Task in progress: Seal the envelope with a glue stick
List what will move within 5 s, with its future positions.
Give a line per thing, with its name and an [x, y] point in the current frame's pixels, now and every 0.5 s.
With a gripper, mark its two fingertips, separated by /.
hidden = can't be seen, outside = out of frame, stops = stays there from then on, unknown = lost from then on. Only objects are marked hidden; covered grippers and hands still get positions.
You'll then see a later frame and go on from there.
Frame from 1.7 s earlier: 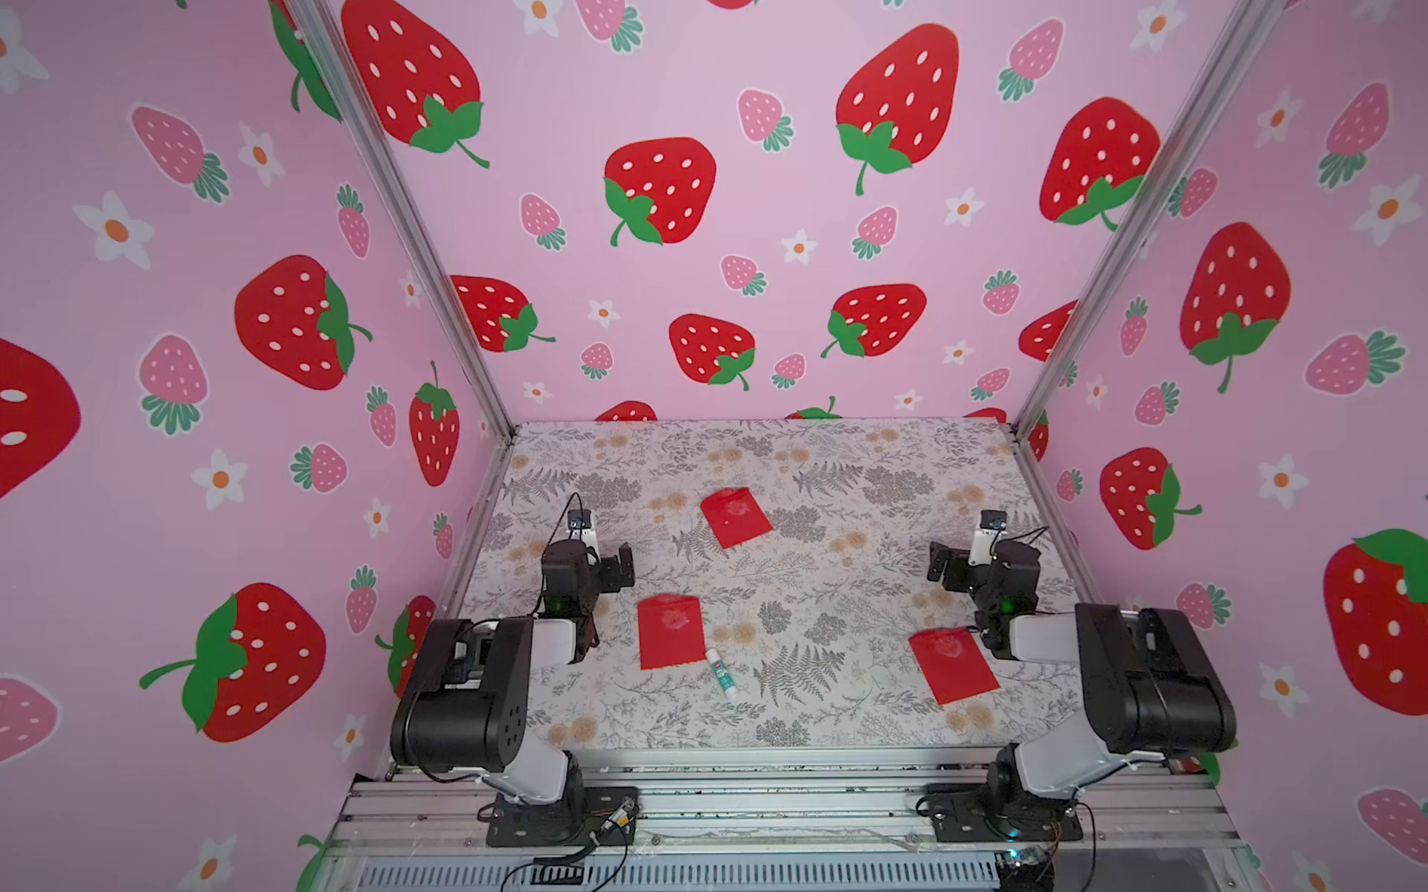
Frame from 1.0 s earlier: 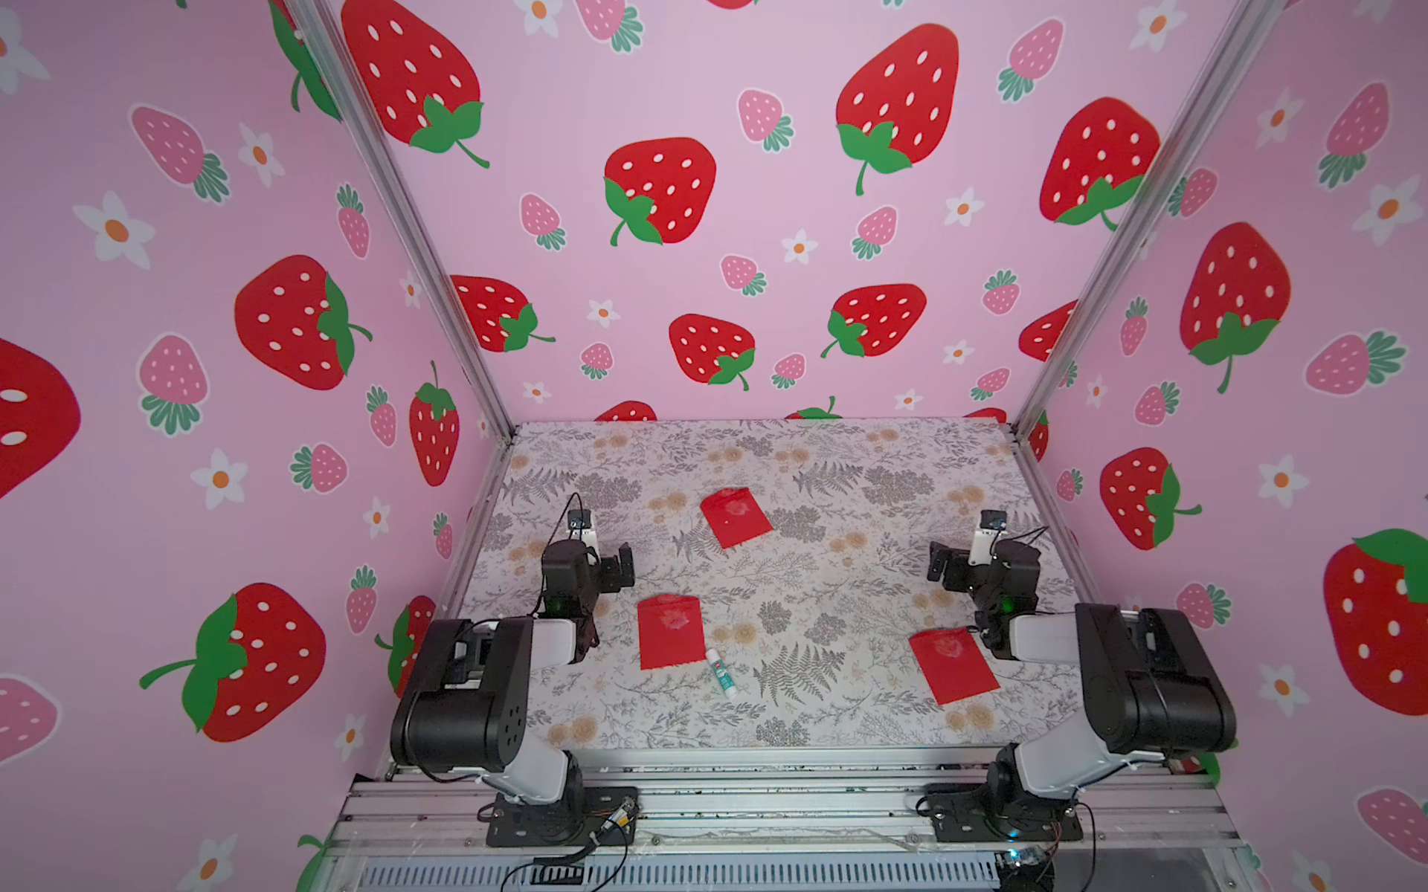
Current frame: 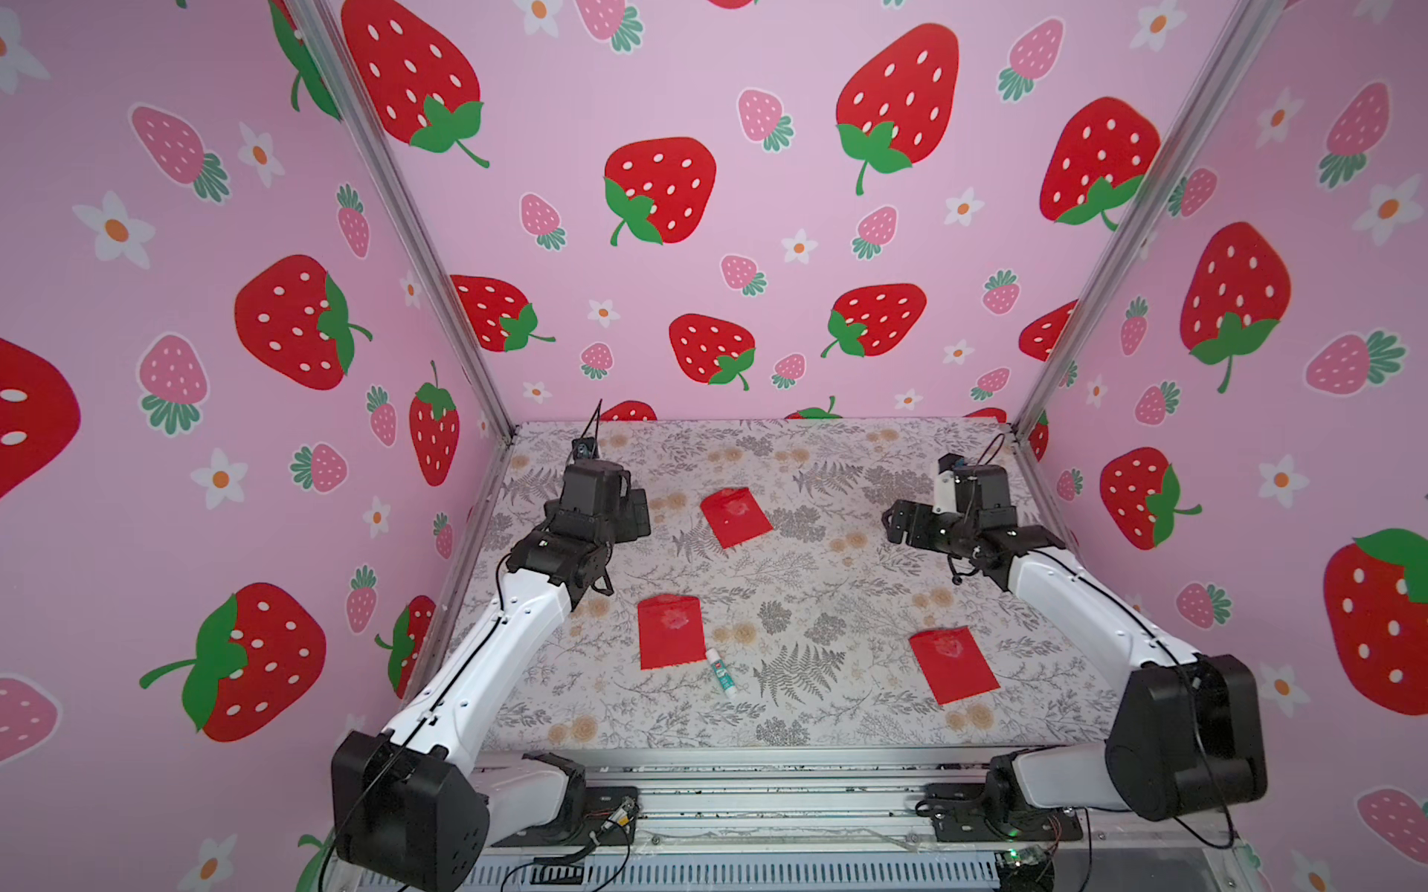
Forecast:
teal and white glue stick: [723, 676] [723, 676] [723, 676] hidden hidden hidden hidden [791, 608] [813, 624] [813, 636] [814, 640]
small translucent glue cap: [714, 658] [714, 658] [714, 658] hidden hidden hidden hidden [781, 592] [800, 609] [799, 623] [799, 627]
robot's left gripper: [574, 509]/[633, 501] [570, 523]/[632, 524] [564, 527]/[626, 527] [560, 527]/[623, 527] [563, 532]/[626, 533] [567, 531]/[629, 532] [587, 525]/[648, 528] [660, 536]/[702, 554] [748, 575]/[770, 609] [787, 612]/[799, 645] [802, 619]/[808, 643]
robot's right gripper: [885, 512]/[930, 523] [807, 599]/[847, 598] [731, 644]/[766, 632] [725, 666]/[751, 655] [723, 676]/[746, 666] [734, 676]/[742, 672] [758, 644]/[766, 641] [792, 623]/[798, 618] [811, 632]/[815, 622] [809, 645]/[812, 634] [807, 650]/[809, 639]

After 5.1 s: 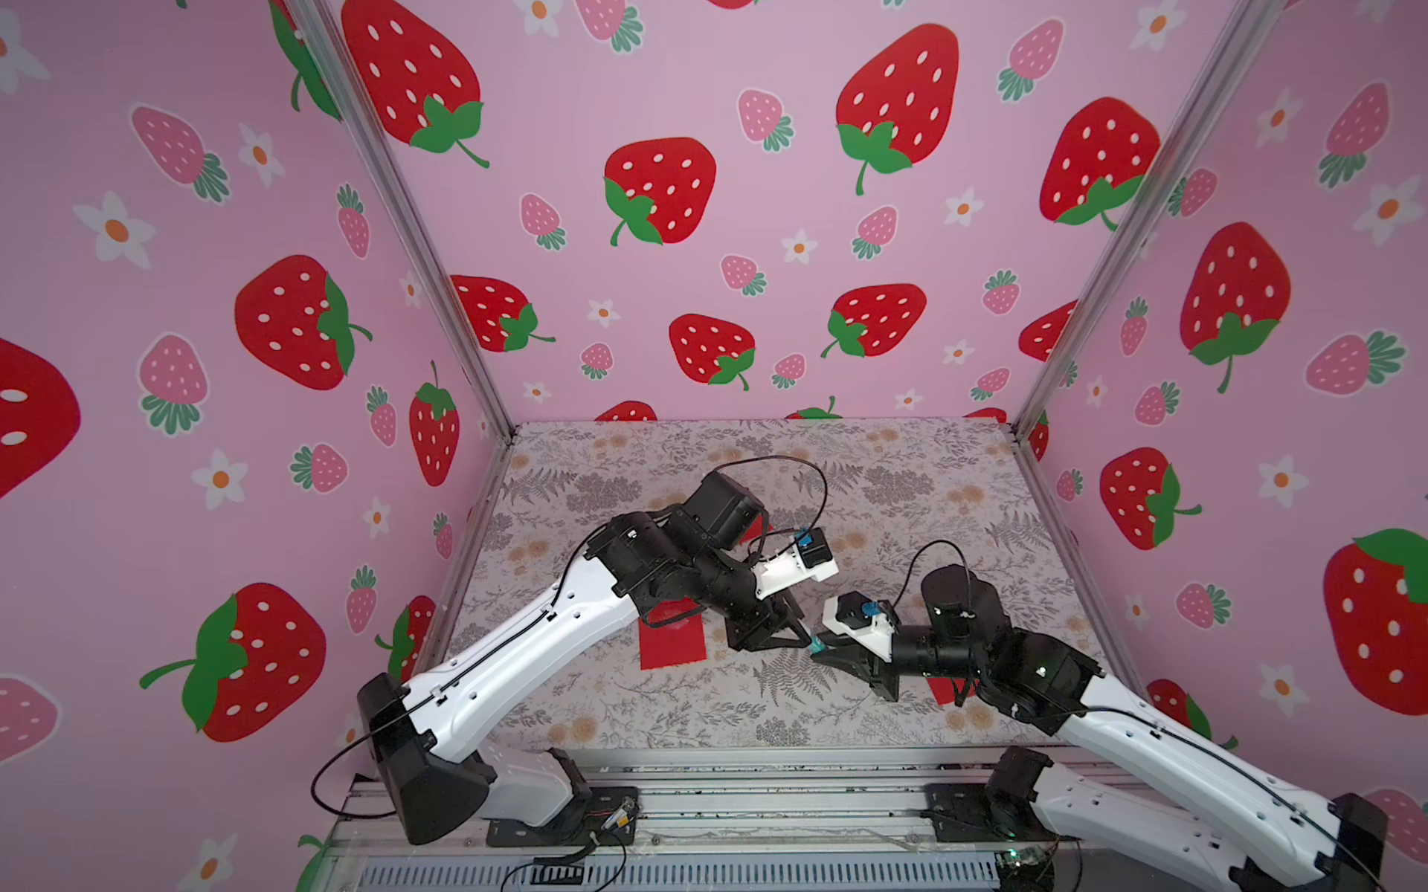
teal and white glue stick: [814, 640] [816, 640] [818, 640] [821, 632] [823, 622] [830, 611] [830, 611] [830, 611] [830, 611] [834, 605] [849, 583]
small translucent glue cap: [799, 627] [802, 627] [805, 627] [808, 620] [810, 611] hidden hidden hidden hidden [676, 546] [676, 546]
robot's left gripper: [802, 621]/[808, 644] [805, 633]/[807, 643] [810, 626]/[813, 637] [810, 612]/[814, 623] [810, 607]/[815, 615] [790, 592]/[797, 599] [706, 549]/[715, 553] [678, 553]/[686, 556] [676, 548]/[684, 550] [669, 537]/[693, 542] [701, 484]/[725, 489]
robot's right gripper: [807, 650]/[809, 639] [809, 655]/[810, 643] [804, 651]/[807, 633] [809, 635]/[812, 623] [812, 626]/[816, 615] [817, 619]/[822, 609] [817, 621]/[821, 610] [818, 621]/[822, 610] [818, 621]/[823, 611] [821, 617]/[827, 607] [831, 593]/[837, 583]

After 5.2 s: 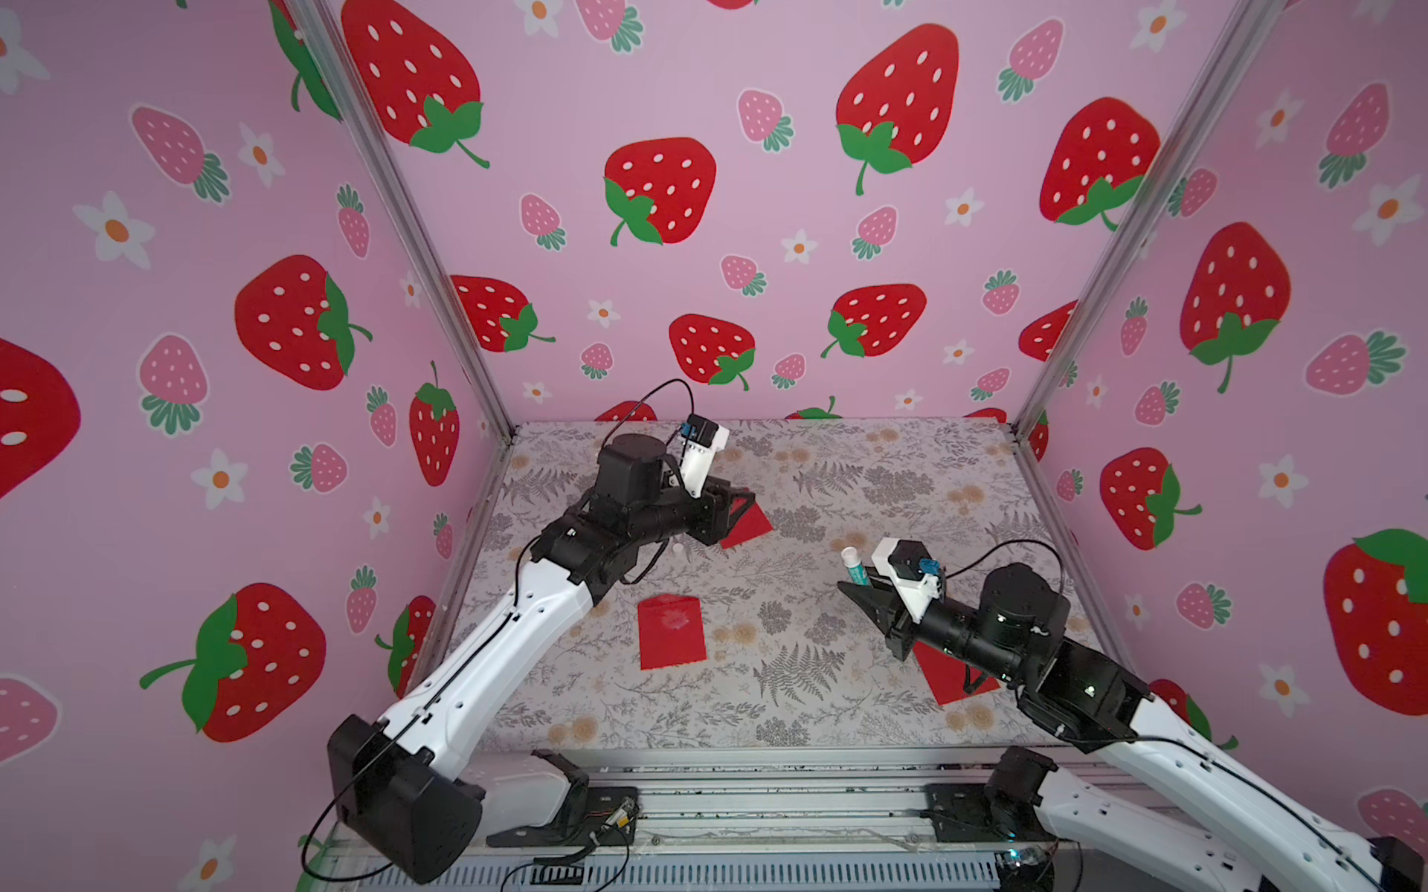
teal and white glue stick: [857, 571] [859, 560] [852, 566] [851, 569] [851, 572] [846, 560] [817, 520] [819, 520] [797, 494] [798, 471] [799, 459]
robot's left gripper: [730, 486]/[752, 497] [783, 524]/[793, 553] [814, 558]/[818, 592] [843, 565]/[844, 598] [855, 574]/[855, 589] [851, 555]/[853, 568] [820, 511]/[826, 523] [820, 512]/[827, 523] [796, 485]/[805, 492] [800, 465]/[806, 470] [800, 451]/[806, 456]
robot's right gripper: [836, 580]/[843, 570] [836, 571]/[842, 560] [826, 581]/[829, 567] [819, 590]/[821, 577] [822, 592]/[824, 578] [823, 586]/[830, 558] [810, 565]/[822, 541] [808, 564]/[821, 542] [815, 541]/[833, 516] [827, 518]/[849, 486] [813, 493]/[832, 466]

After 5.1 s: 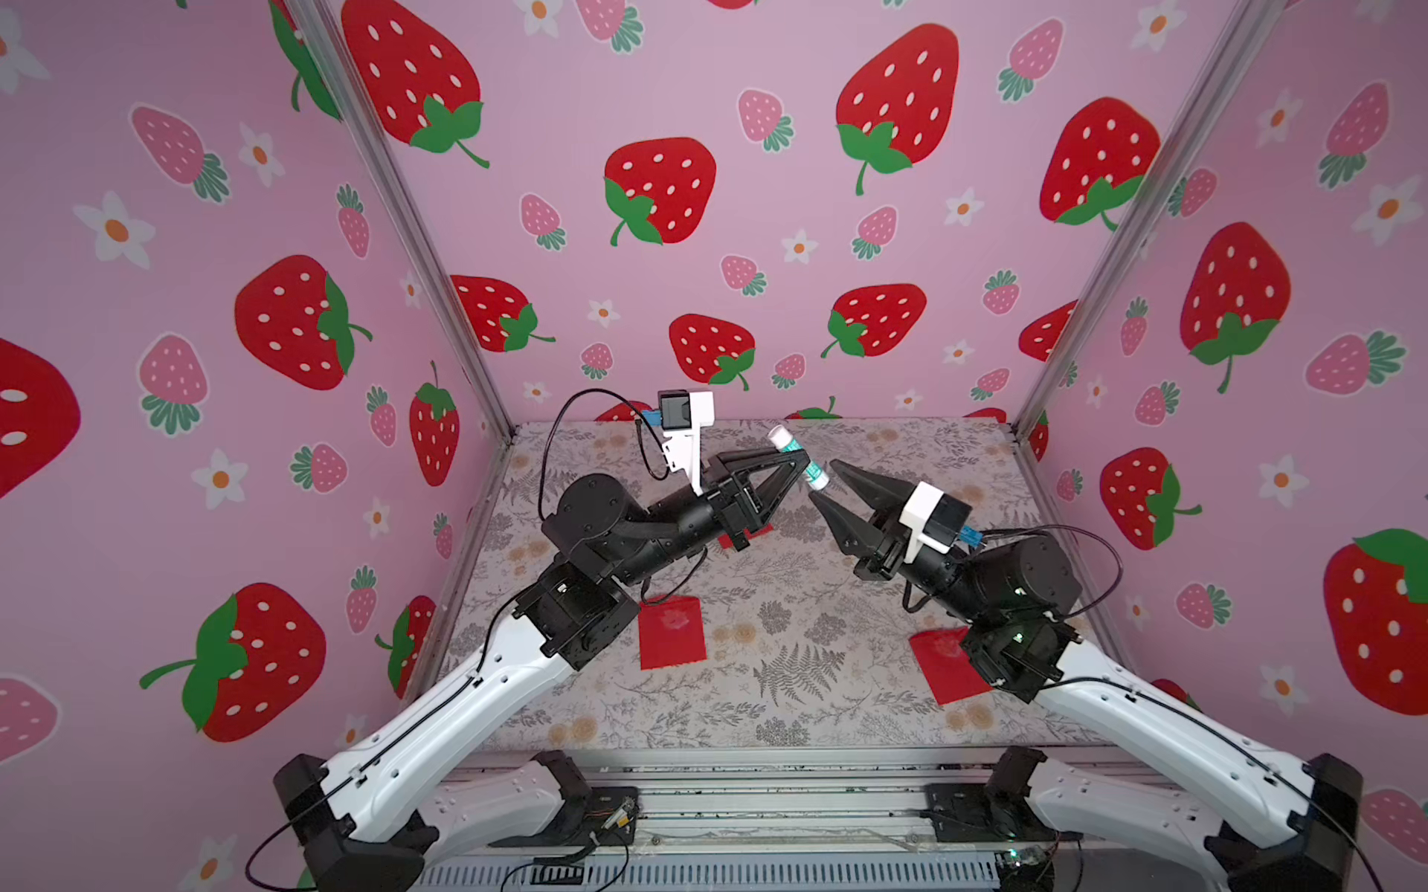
teal and white glue stick: [799, 457] [800, 455] [807, 460] [831, 510] [834, 578] [818, 522] [803, 466] [803, 466] [801, 464] [829, 549] [833, 598]
robot's left gripper: [800, 450]/[805, 455] [803, 449]/[808, 453] [803, 447]/[809, 452] [843, 505]/[843, 519] [845, 566]/[840, 582] [819, 474]/[824, 481] [805, 459]/[810, 466] [805, 458]/[809, 465] [804, 456]/[809, 464] [849, 551]/[845, 568] [848, 607]/[841, 624]
robot's right gripper: [814, 489]/[833, 462] [816, 481]/[828, 465] [818, 476]/[826, 464] [850, 548]/[849, 535] [850, 618]/[843, 587] [837, 541]/[861, 494] [824, 507]/[848, 471] [810, 497]/[828, 470] [817, 489]/[826, 475] [851, 592]/[849, 575] [859, 663]/[847, 619]

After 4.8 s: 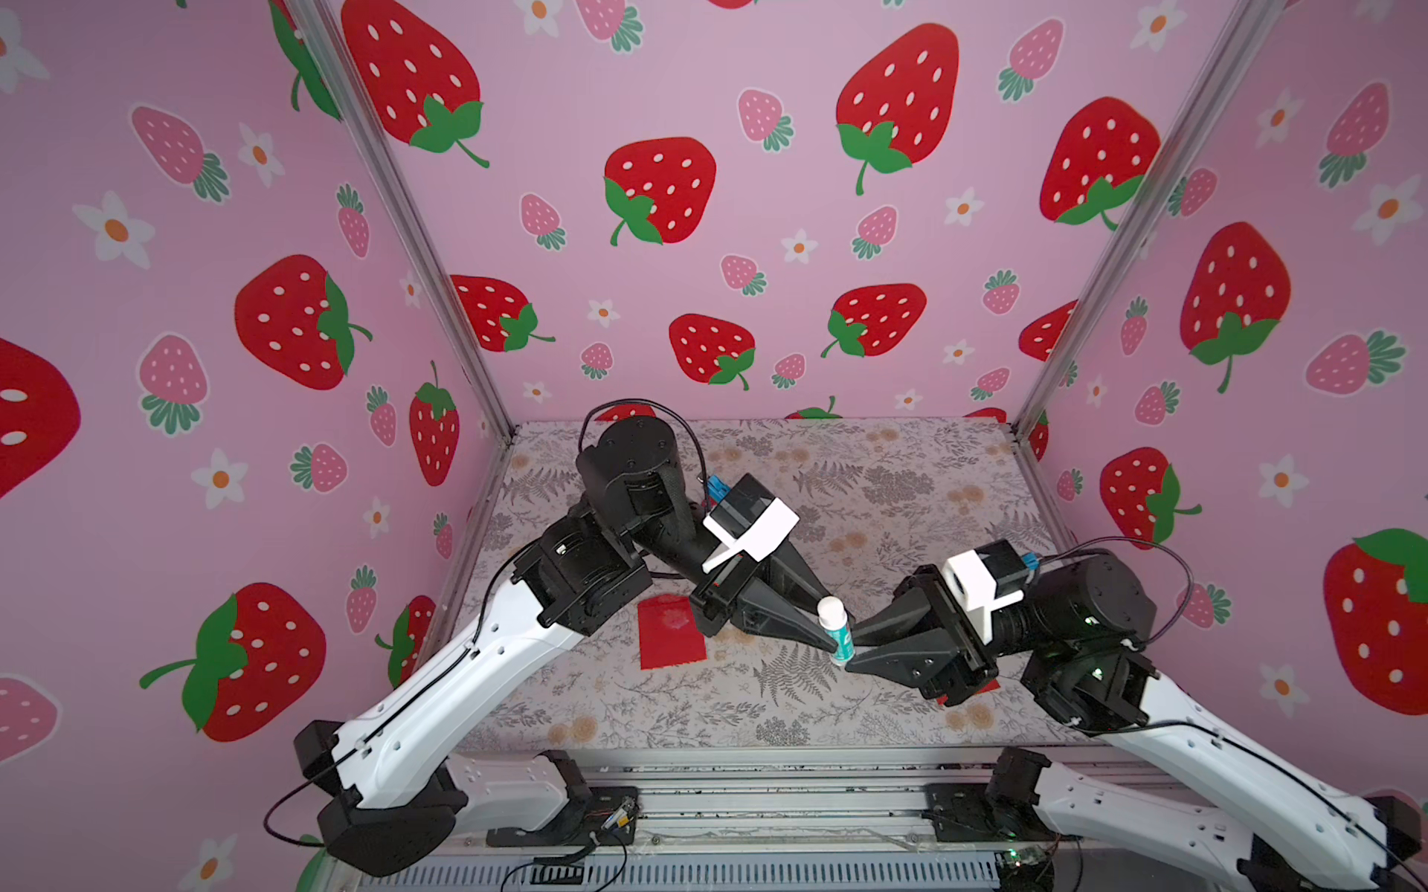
teal and white glue stick: [837, 631] [827, 549] [813, 508] [805, 496] [802, 493] [801, 491] [798, 489] [804, 512] [813, 632] [818, 587] [793, 500]
robot's left gripper: [846, 626]/[835, 643] [835, 534]/[838, 548] [815, 495]/[820, 504] [806, 489]/[811, 498] [804, 486]/[810, 495] [803, 484]/[809, 493] [800, 481]/[806, 489] [802, 489]/[807, 499] [821, 642]/[812, 664] [827, 566]/[829, 583] [793, 490]/[801, 498]
robot's right gripper: [848, 664]/[840, 647] [869, 607]/[883, 543] [814, 541]/[841, 497] [815, 531]/[837, 494] [804, 517]/[820, 490] [812, 515]/[827, 489] [814, 511]/[825, 492] [815, 519]/[822, 505] [851, 681]/[851, 679] [871, 641]/[872, 597] [814, 536]/[838, 499]

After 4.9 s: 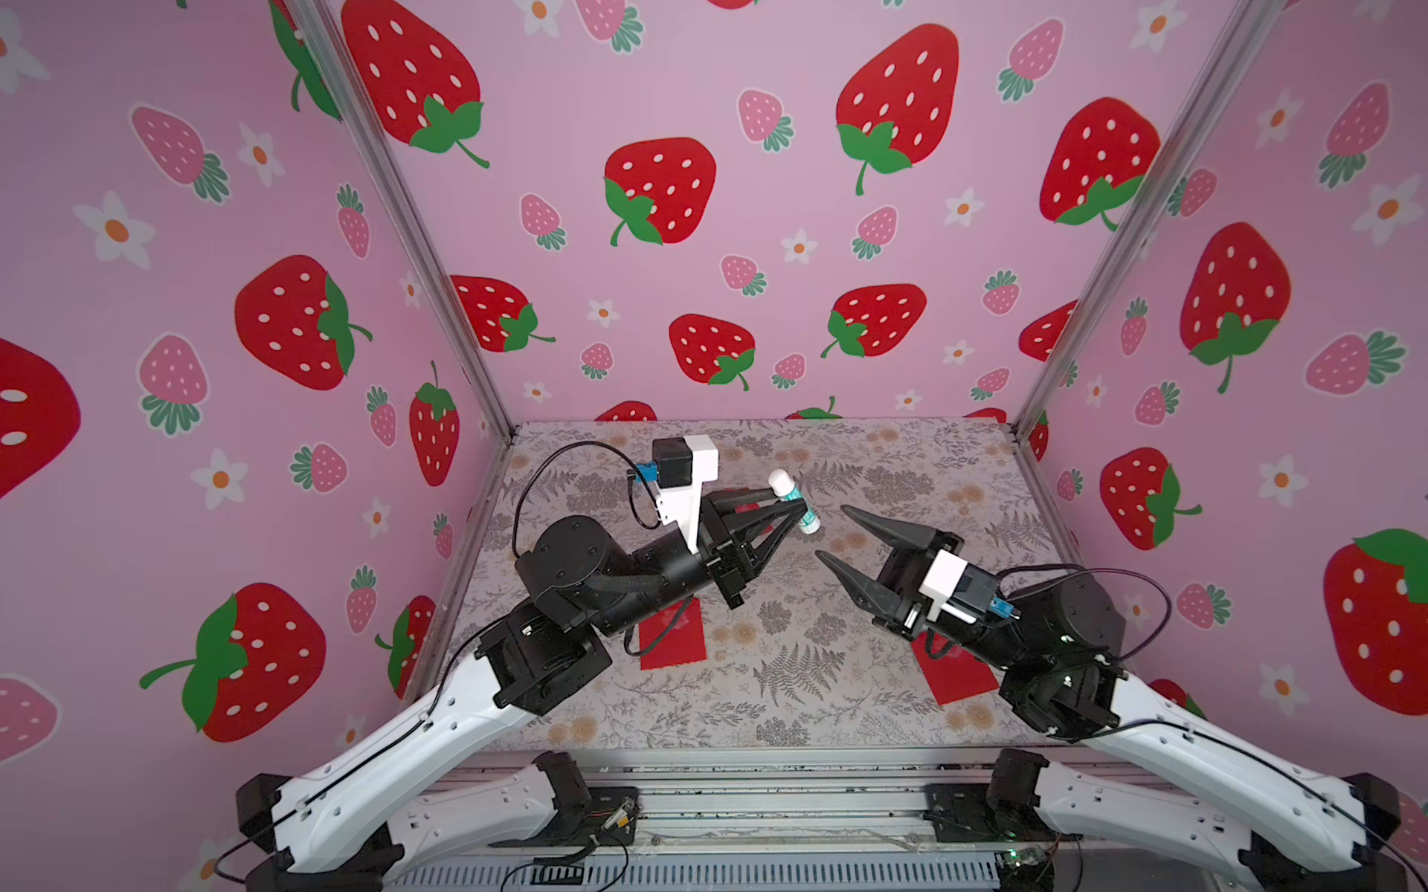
teal and white glue stick: [794, 502] [788, 492] [785, 487] [784, 485] [802, 554] [826, 645] [818, 613] [804, 508] [794, 489] [792, 481] [790, 474]
robot's left gripper: [796, 494]/[804, 503] [787, 481]/[795, 489] [786, 479]/[794, 487] [786, 478]/[794, 485] [807, 501]/[813, 513] [835, 660]/[826, 679] [824, 597]/[823, 616] [807, 501]/[814, 509] [794, 481]/[801, 488] [792, 473]/[799, 478] [793, 469]/[799, 473]
robot's right gripper: [821, 547]/[844, 507] [796, 517]/[815, 491] [791, 508]/[804, 490] [792, 505]/[805, 488] [810, 525]/[817, 512] [835, 686]/[828, 668] [859, 650]/[860, 590] [803, 546]/[835, 502] [789, 513]/[817, 479] [785, 499]/[805, 476] [785, 486]/[803, 468]

